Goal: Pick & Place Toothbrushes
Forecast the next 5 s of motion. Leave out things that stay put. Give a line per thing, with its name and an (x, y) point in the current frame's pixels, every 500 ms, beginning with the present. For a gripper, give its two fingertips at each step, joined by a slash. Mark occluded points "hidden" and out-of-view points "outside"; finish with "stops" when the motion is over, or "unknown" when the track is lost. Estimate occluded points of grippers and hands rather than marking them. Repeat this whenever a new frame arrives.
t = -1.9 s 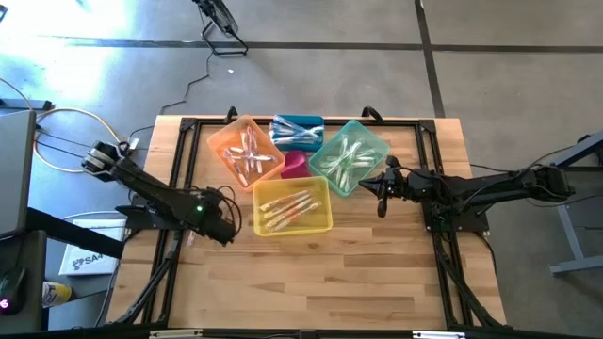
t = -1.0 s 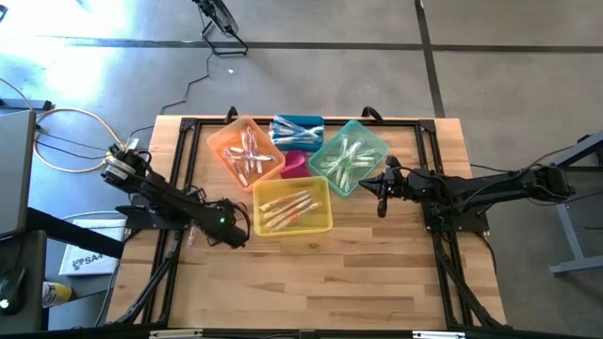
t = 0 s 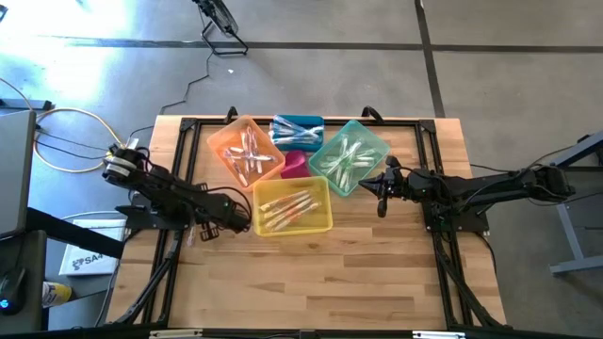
pink wrapped toothbrush: (196, 224) (197, 225) (198, 226) (199, 226) (200, 228) (224, 236) (231, 237) stops
yellow plastic bin: (292, 206) (296, 210) (299, 214) stops
robot's left gripper: (199, 211)/(199, 211) (202, 216)/(202, 216) (236, 220)/(236, 220) (206, 211)/(206, 211) (197, 220)/(197, 220) (230, 228)/(230, 228) (229, 223)/(229, 223) (232, 224)/(232, 224) (228, 226)/(234, 230) (228, 230)/(236, 235) (231, 232)/(239, 237)

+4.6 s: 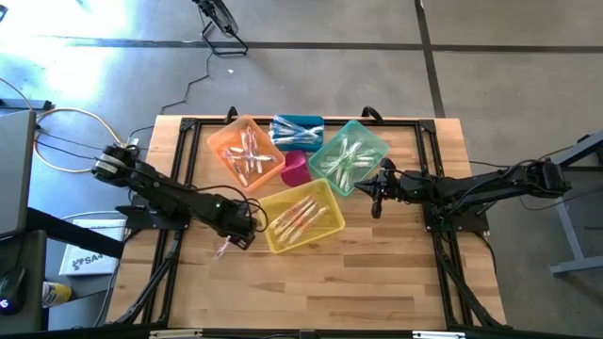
pink wrapped toothbrush: (231, 236) (231, 238) (232, 240) (222, 235) (219, 220) (222, 200) (225, 178) (229, 157) (240, 143) (247, 145) (247, 147)
robot's left gripper: (230, 231)/(237, 236) (231, 232)/(239, 238) (233, 235)/(236, 237) (225, 229)/(225, 230) (221, 223)/(221, 224) (227, 186)/(227, 186) (233, 168)/(234, 168) (243, 153)/(243, 153) (242, 140)/(243, 140) (248, 142)/(249, 142) (247, 146)/(247, 146)

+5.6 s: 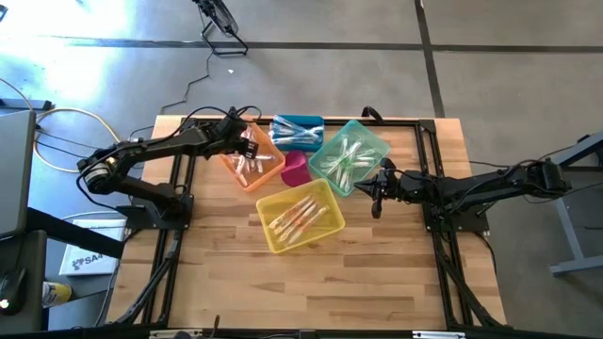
robot's left gripper: (238, 140)/(246, 143) (235, 149)/(240, 151) (239, 153)/(239, 153) (256, 184)/(256, 184) (264, 221)/(264, 221) (278, 248)/(278, 248) (282, 260)/(282, 260) (279, 253)/(279, 253) (273, 245)/(273, 245) (268, 237)/(268, 237) (265, 236)/(265, 236)

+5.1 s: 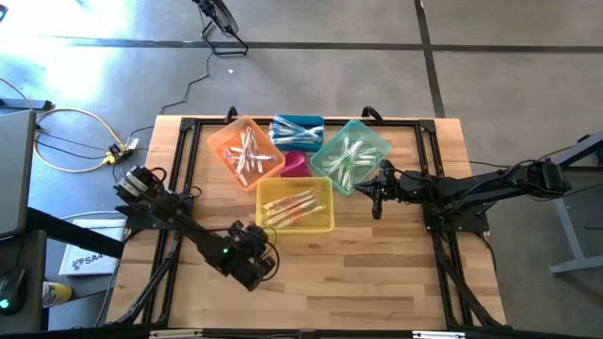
robot's left gripper: (268, 238)/(268, 238) (272, 224)/(272, 224) (279, 207)/(279, 207) (298, 187)/(298, 187) (313, 193)/(313, 193) (311, 194)/(311, 194) (309, 194)/(309, 194) (309, 194)/(309, 194) (307, 193)/(307, 193) (295, 179)/(295, 179) (269, 172)/(269, 172)

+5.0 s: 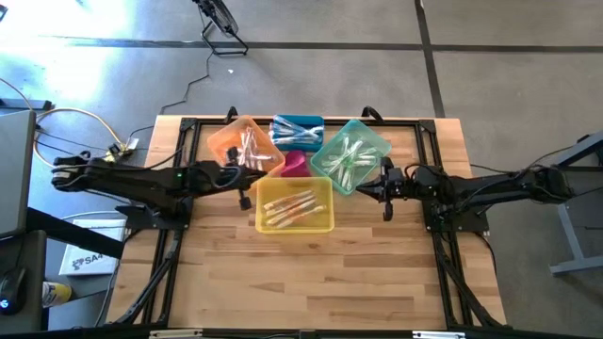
robot's left gripper: (269, 172)/(269, 172) (248, 168)/(248, 168) (237, 167)/(237, 167) (229, 168)/(229, 168) (229, 171)/(229, 171) (231, 173)/(231, 173) (239, 190)/(239, 190) (239, 198)/(239, 198) stops
robot's right gripper: (356, 188)/(356, 188) (368, 185)/(368, 185) (378, 180)/(378, 179) (384, 181)/(384, 181) (387, 181)/(387, 181) (387, 181)/(387, 181) (387, 181)/(387, 180) (387, 181)/(387, 180) (393, 168)/(393, 168) (392, 169)/(392, 168) (381, 175)/(381, 175)

